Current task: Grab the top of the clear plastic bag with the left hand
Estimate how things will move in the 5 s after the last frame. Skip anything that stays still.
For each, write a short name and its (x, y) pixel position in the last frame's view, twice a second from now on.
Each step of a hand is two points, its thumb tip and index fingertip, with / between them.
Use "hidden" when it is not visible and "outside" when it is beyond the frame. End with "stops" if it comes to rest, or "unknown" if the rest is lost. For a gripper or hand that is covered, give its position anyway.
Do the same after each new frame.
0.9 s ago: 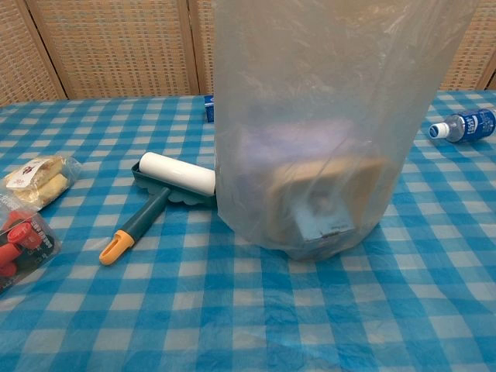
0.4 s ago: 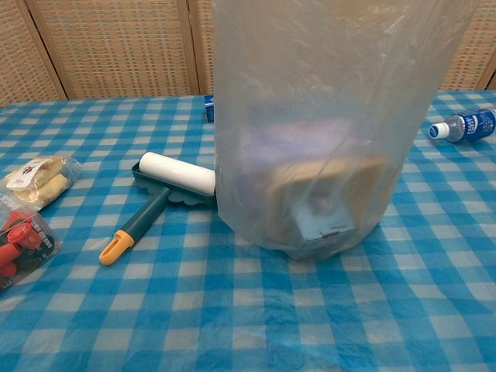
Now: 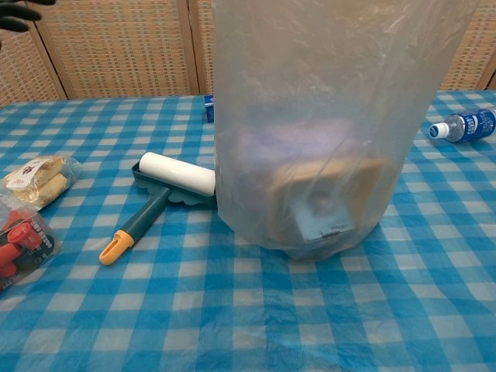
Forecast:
clear plastic bag with items: (323, 121) (322, 121) (322, 121) (325, 122) (331, 125) (334, 129) (336, 131) (343, 132) (338, 134) (341, 135) (343, 135)
left hand: (1, 46)/(54, 2) outside outside outside outside (396, 29)/(415, 9) (400, 32)/(420, 13) (415, 19)/(445, 23) (415, 32)/(443, 18) (413, 25)/(442, 24) (423, 33)/(448, 20)

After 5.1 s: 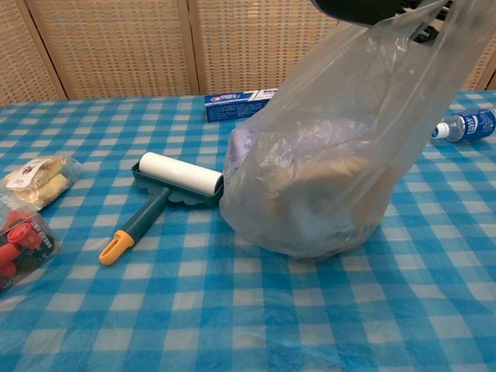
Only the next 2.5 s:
clear plastic bag with items: (343, 135) (350, 135) (349, 132) (327, 141) (310, 137) (303, 131)
left hand: (426, 38)/(449, 17) (470, 29)/(485, 19) (451, 12)/(470, 2) outside outside outside

